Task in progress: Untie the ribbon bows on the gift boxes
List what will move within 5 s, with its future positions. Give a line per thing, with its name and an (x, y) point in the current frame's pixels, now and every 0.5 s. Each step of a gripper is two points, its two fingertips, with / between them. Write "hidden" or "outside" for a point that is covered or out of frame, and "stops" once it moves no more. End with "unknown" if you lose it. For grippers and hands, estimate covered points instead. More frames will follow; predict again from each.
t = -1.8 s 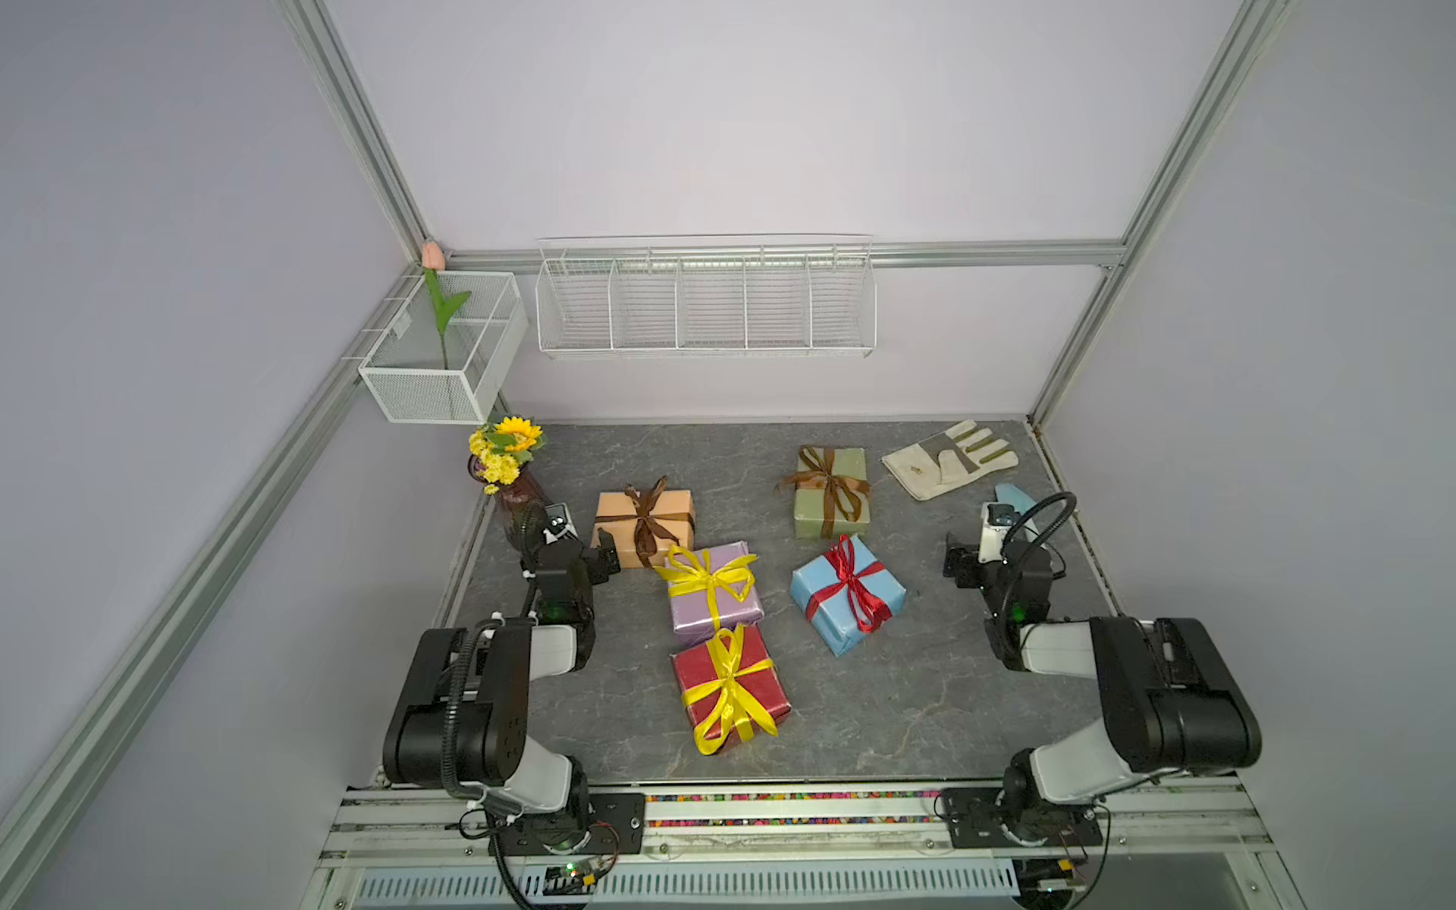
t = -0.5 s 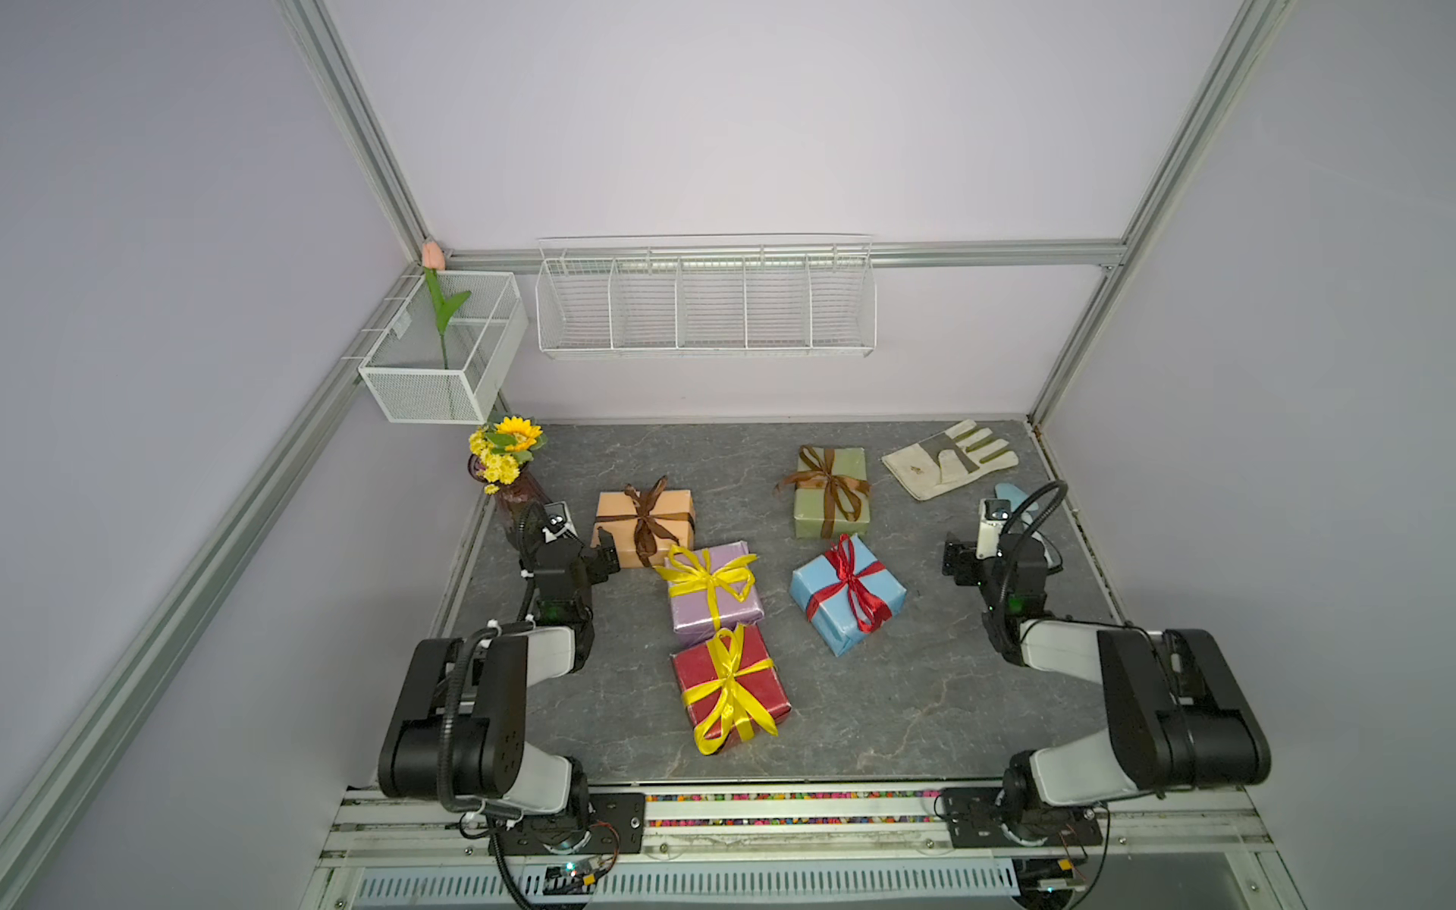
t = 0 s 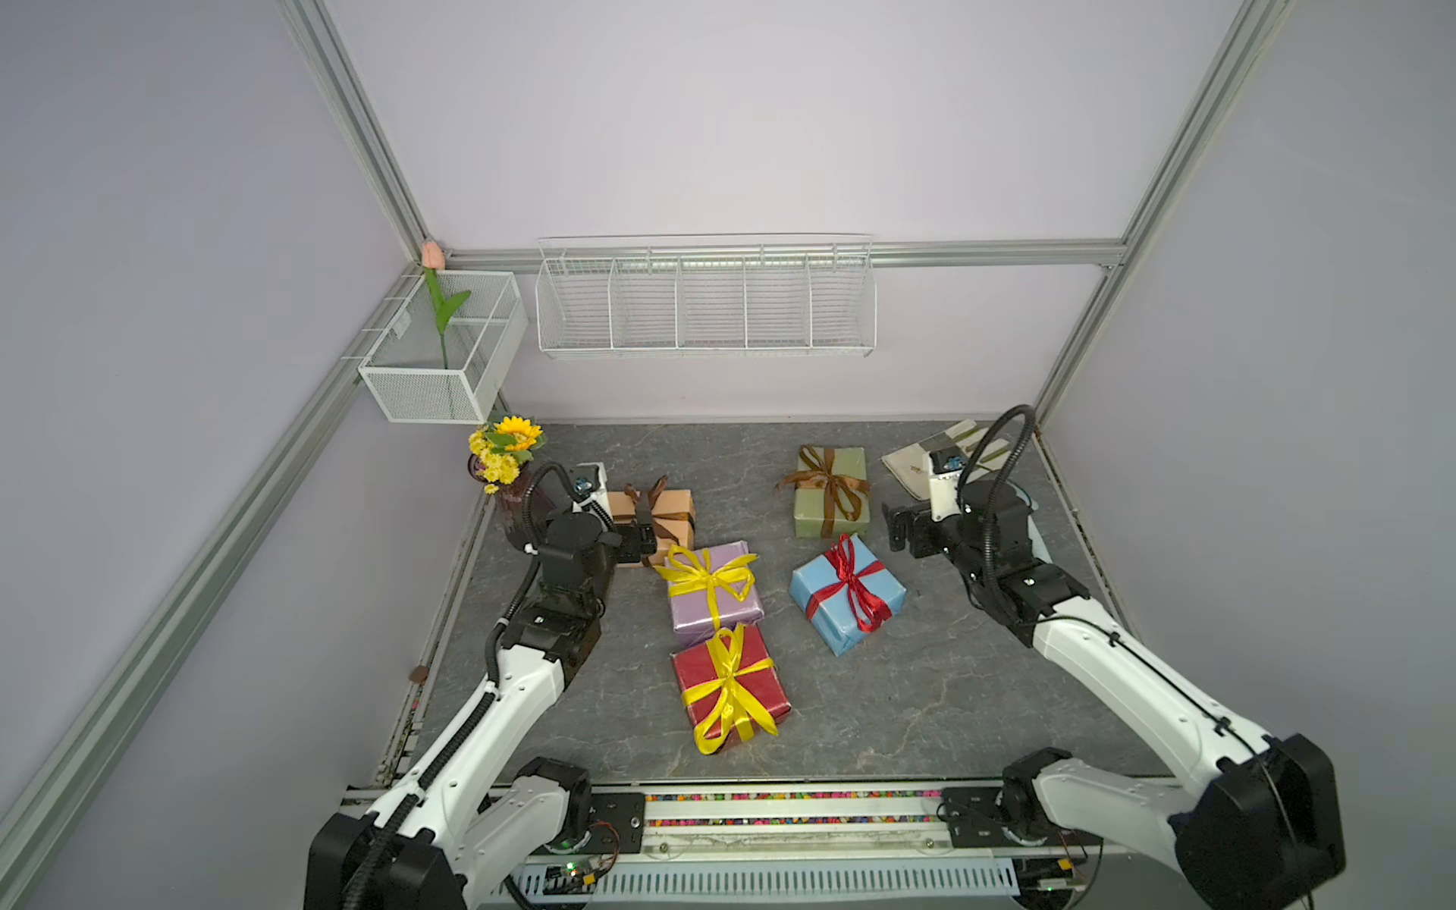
yellow ribbon: (730, 692) (730, 692) (725, 695) (725, 696) (732, 688) (739, 677) (747, 664) (754, 645) (758, 647) stops
robot's left gripper: (583, 502)/(643, 499) (648, 570)/(697, 577) (648, 626)/(684, 627) (666, 645)/(701, 649) (671, 655)/(706, 658) (676, 645)/(712, 646) (682, 638)/(718, 639) (680, 638)/(717, 639) (682, 636)/(720, 645) (705, 649)/(736, 662) (721, 650)/(745, 662)
robot's right gripper: (885, 505)/(942, 493) (780, 652)/(811, 606) (735, 713)/(754, 680) (734, 706)/(743, 691) (739, 703)/(740, 701) (750, 665)/(751, 663) (791, 624)/(792, 622) (803, 555)/(804, 553) (774, 511)/(784, 507) (789, 570)/(816, 551) (792, 664)/(812, 649)

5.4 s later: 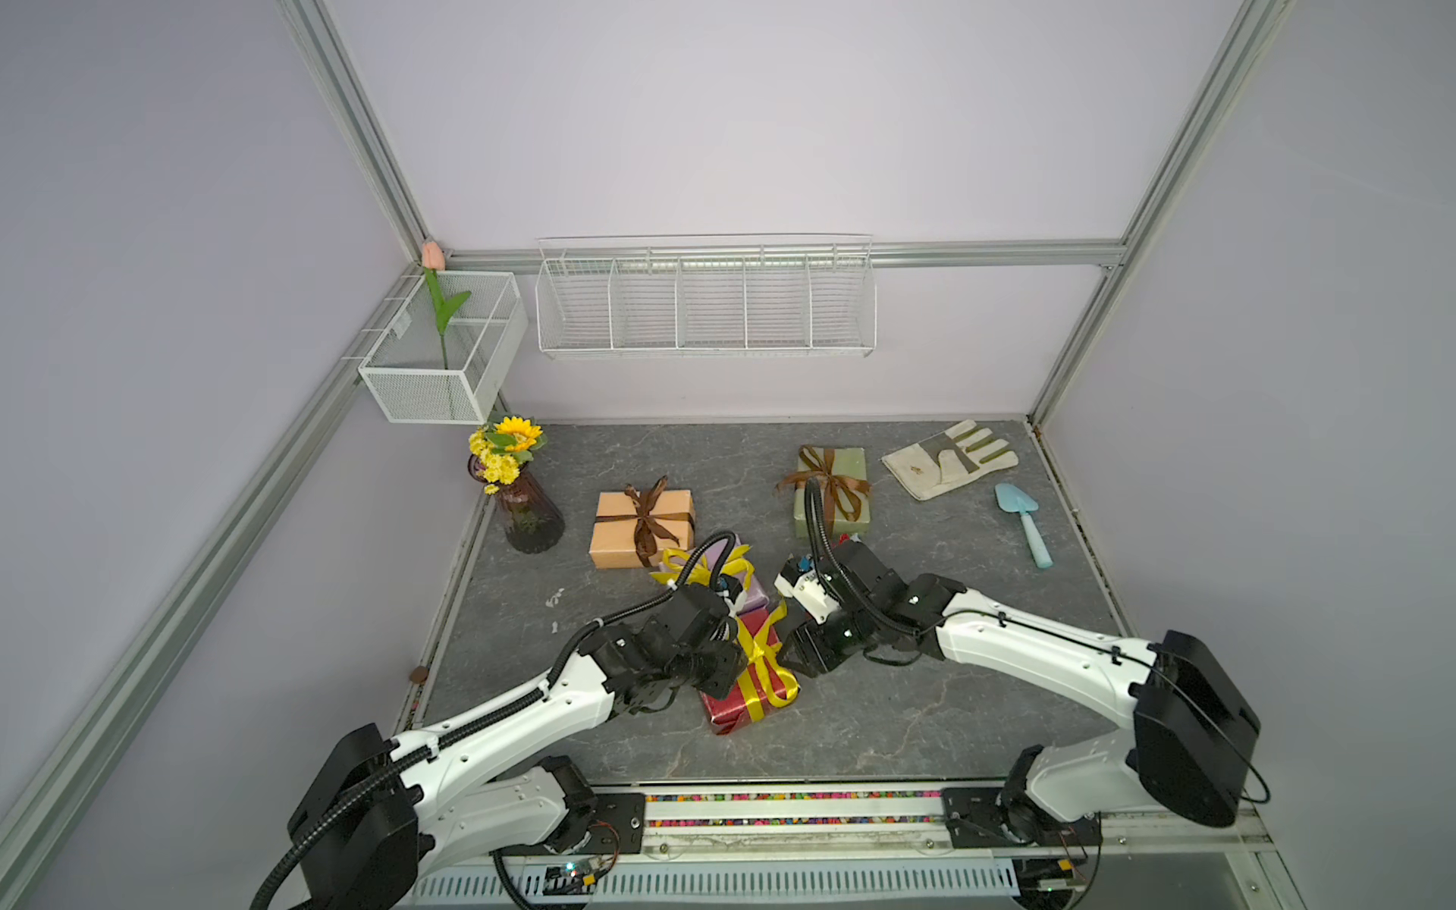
yellow ribbon: (760, 660) (758, 658) (744, 652) (724, 651) stops
robot's left gripper: (724, 654)/(745, 664) (732, 660)/(734, 660) (681, 628)/(681, 628) (638, 645)/(638, 645) (652, 639)/(688, 639) (671, 640)/(701, 648) (692, 640)/(703, 643) (677, 624)/(687, 625) (657, 630)/(685, 633) (687, 651)/(712, 658) (685, 642)/(703, 647)
robot's right gripper: (779, 661)/(799, 647) (772, 661)/(792, 649) (765, 662)/(787, 648) (749, 640)/(766, 622) (744, 656)/(757, 639) (750, 672)/(764, 656) (751, 677)/(766, 662) (744, 672)/(759, 658) stops

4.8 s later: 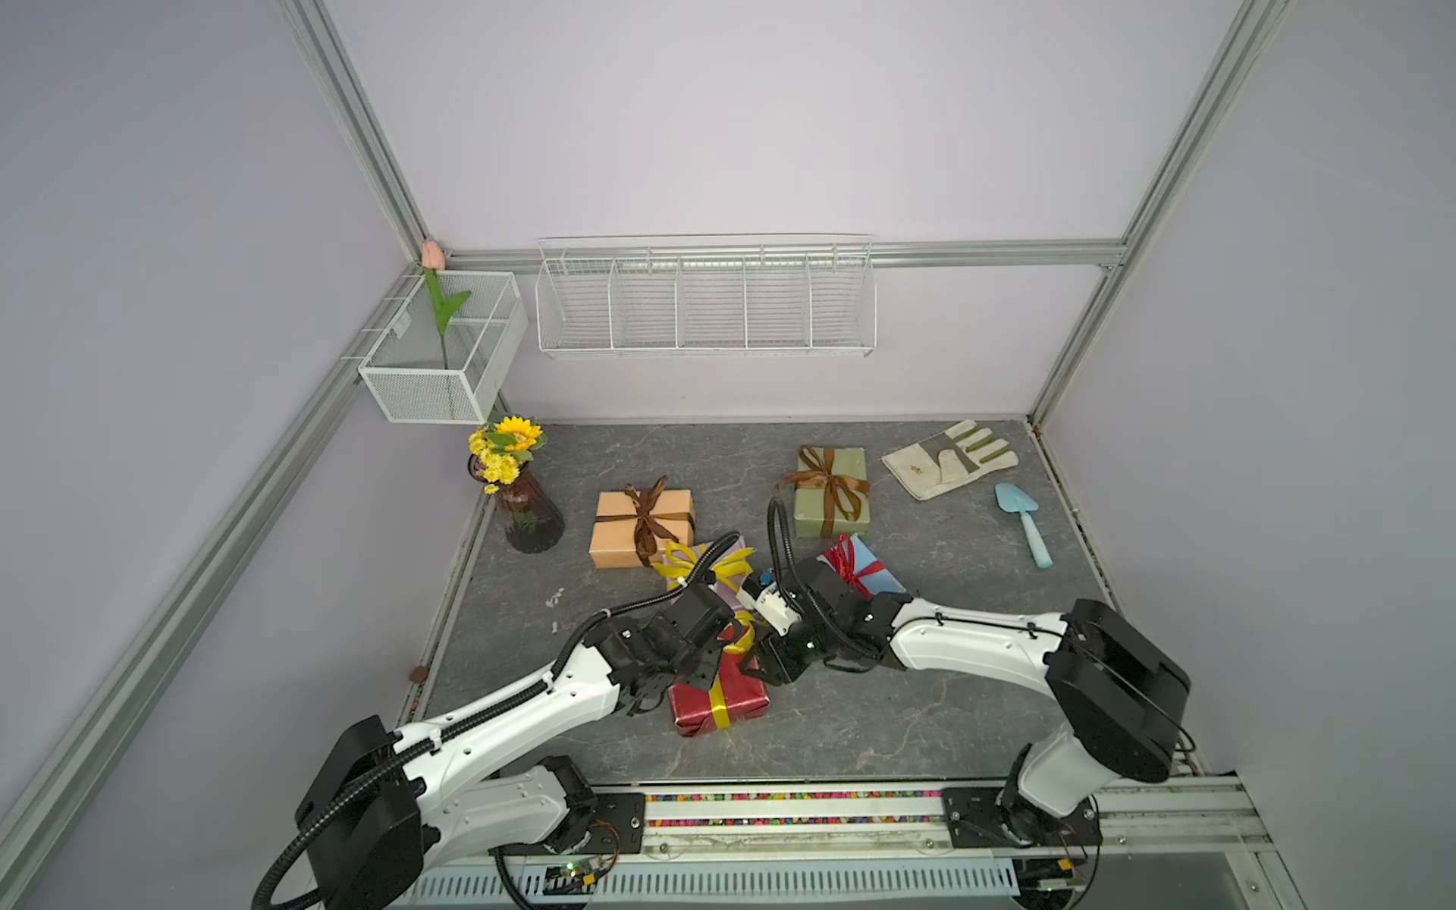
yellow ribbon: (719, 655) (719, 655) (719, 655) (719, 655) (719, 655) (706, 655) stops
robot's left gripper: (690, 646)/(706, 651) (681, 638)/(708, 647) (685, 634)/(710, 642) (691, 635)/(702, 638) (689, 635)/(693, 636) (646, 609)/(647, 609) (575, 630)/(576, 629) (572, 630)/(573, 629) (578, 626)/(578, 625) stops
robot's right gripper: (741, 670)/(756, 656) (741, 670)/(756, 656) (740, 670)/(755, 656) (740, 670)/(755, 656) (740, 670)/(755, 656) (737, 669)/(752, 656) (736, 669)/(751, 655) (743, 662)/(756, 645) (721, 648)/(731, 630) (714, 651)/(722, 637) (729, 645)/(730, 644)

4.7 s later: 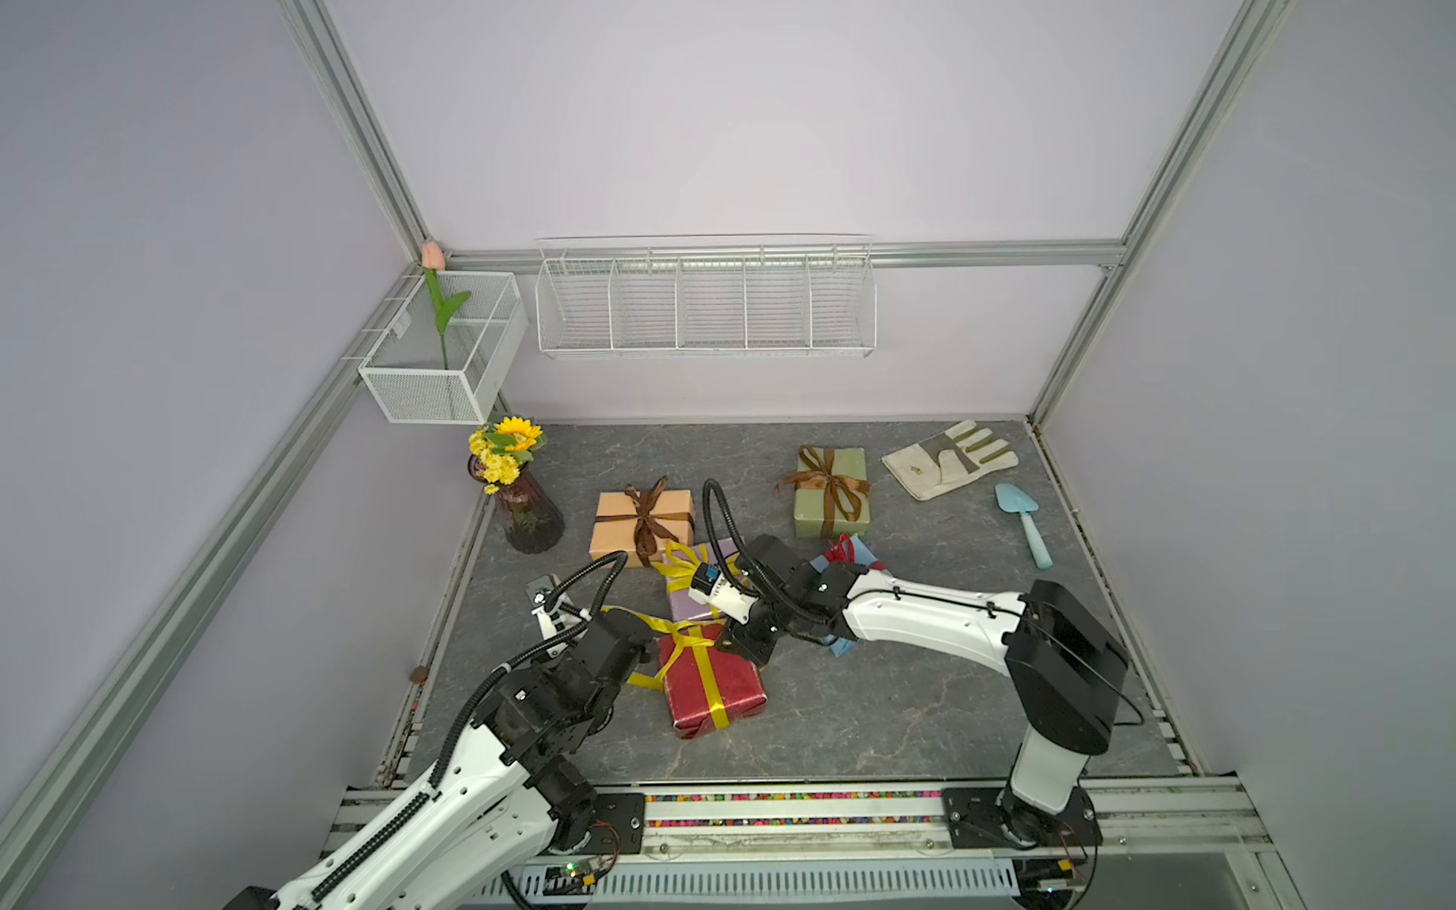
yellow ribbon: (687, 651) (702, 654) (713, 659) (709, 664) (705, 669) (703, 671) (703, 671) (709, 670) (725, 667) (741, 665) (742, 679)
robot's left gripper: (579, 622)/(580, 622) (582, 623)/(583, 623) (572, 626)/(572, 626) (597, 625)/(630, 615) (648, 624)/(679, 618) (653, 622)/(680, 613) (646, 634)/(673, 625) (656, 643)/(683, 634) (670, 645)/(693, 638) (680, 640)/(700, 634) (680, 638)/(700, 633)
robot's right gripper: (718, 647)/(723, 637) (749, 644)/(750, 643) (804, 628)/(805, 627) (767, 618)/(791, 594) (718, 673)/(735, 652) (696, 681)/(713, 664) (697, 678)/(710, 667) (700, 670)/(702, 669) (703, 655)/(704, 654) (718, 621)/(720, 620) (749, 550)/(751, 548)

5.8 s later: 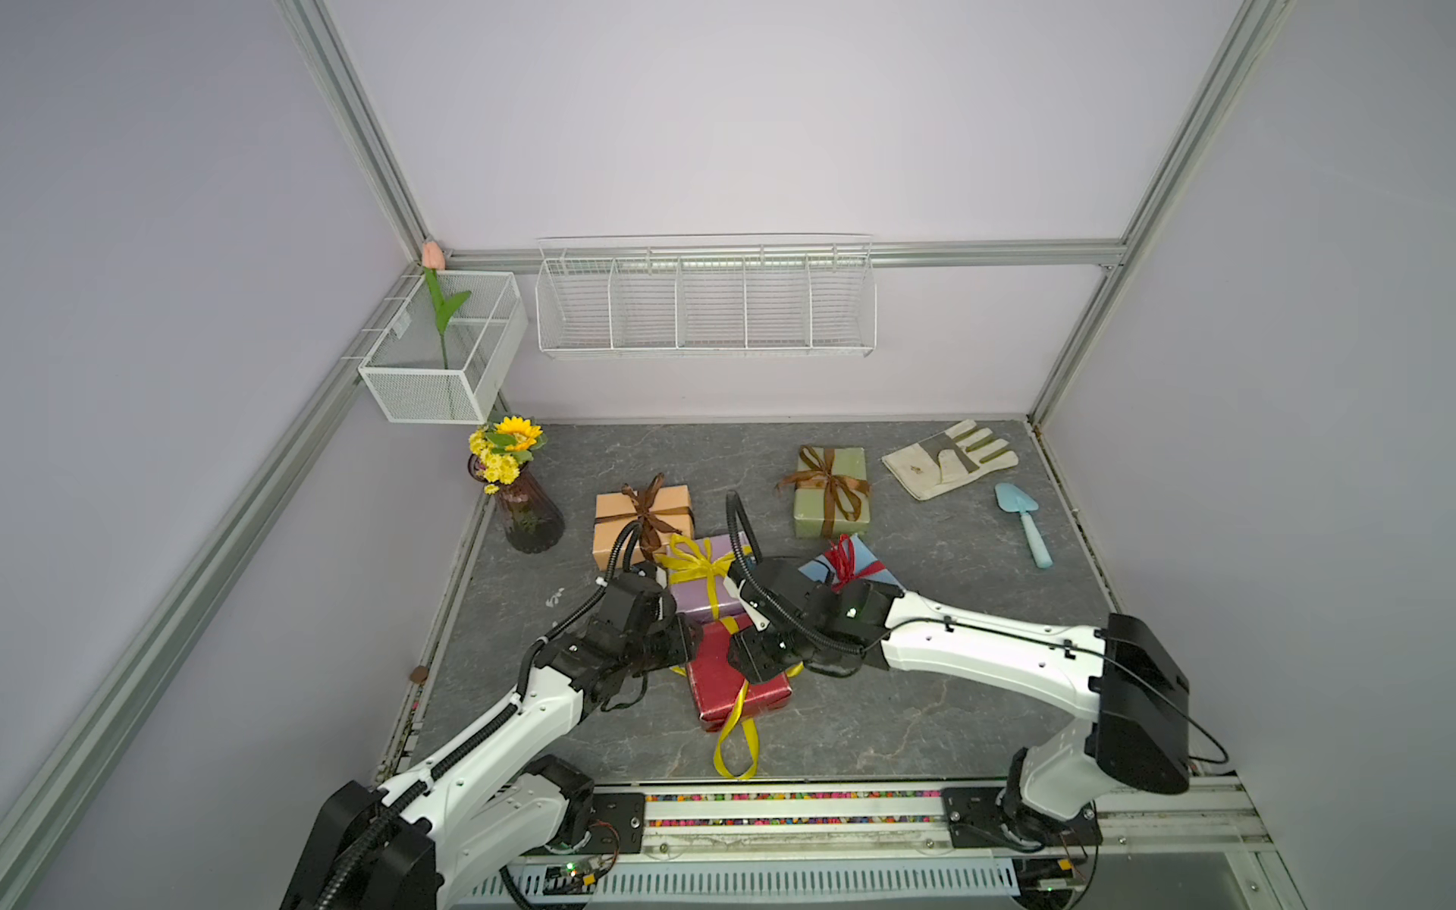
red gift box: (737, 673) (737, 673) (737, 673) (737, 673) (739, 659) (739, 657) (739, 653) (744, 651) (742, 646) (720, 653) (714, 653)
yellow ribbon: (737, 710) (735, 710) (742, 703) (744, 678) (754, 624) (758, 562) (819, 478) (865, 435) (996, 435) (971, 521) (955, 598)
robot's right gripper: (730, 658)/(757, 643) (732, 674)/(754, 662) (740, 654)/(742, 654) (732, 620)/(734, 620) (733, 557)/(735, 556) (757, 471)/(758, 470) (878, 308)/(879, 305) (935, 221)/(937, 219) (1134, 198)/(1138, 195) (1103, 302)/(1107, 301) (1128, 425)/(1130, 425)

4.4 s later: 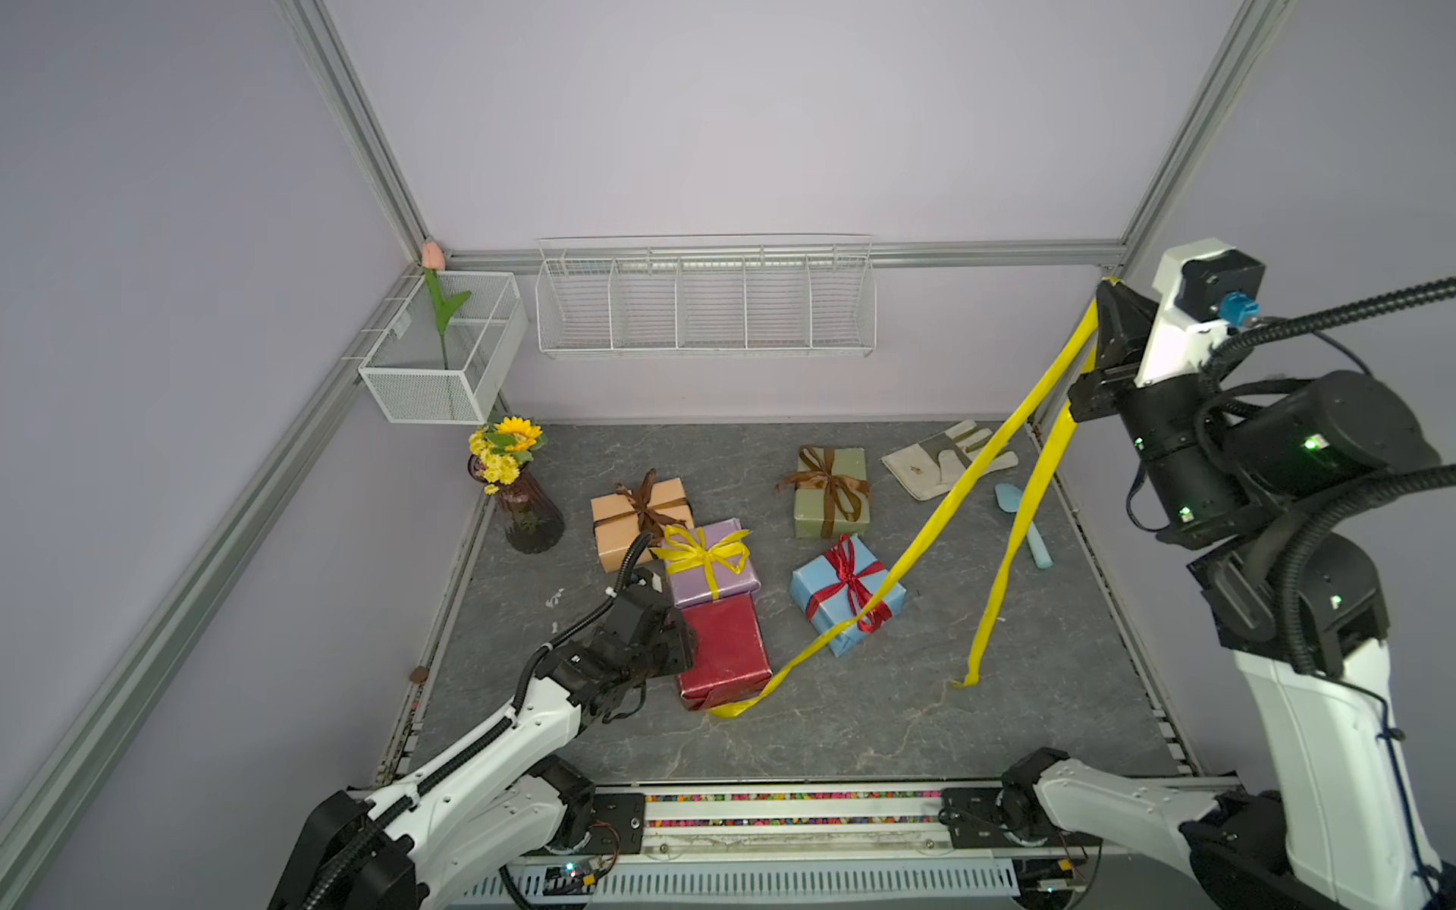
yellow ribbon: (974, 510) (955, 596) (953, 607) (937, 596) (928, 589) stops
robot's left gripper: (664, 643)/(693, 637) (654, 640)/(685, 635) (657, 612)/(688, 607) (656, 609)/(687, 604) (653, 608)/(685, 604) (667, 586)/(700, 585) (666, 595)/(699, 594) stops
robot's right gripper: (1101, 284)/(1105, 283) (1131, 412)/(1134, 413) (1022, 460)/(1024, 460) (939, 456)/(941, 456) (925, 477)/(961, 484) (830, 578)/(852, 568) (785, 687)/(806, 666) (775, 688)/(794, 668) (780, 681)/(798, 662) (791, 664)/(793, 662) (811, 633)/(813, 632)

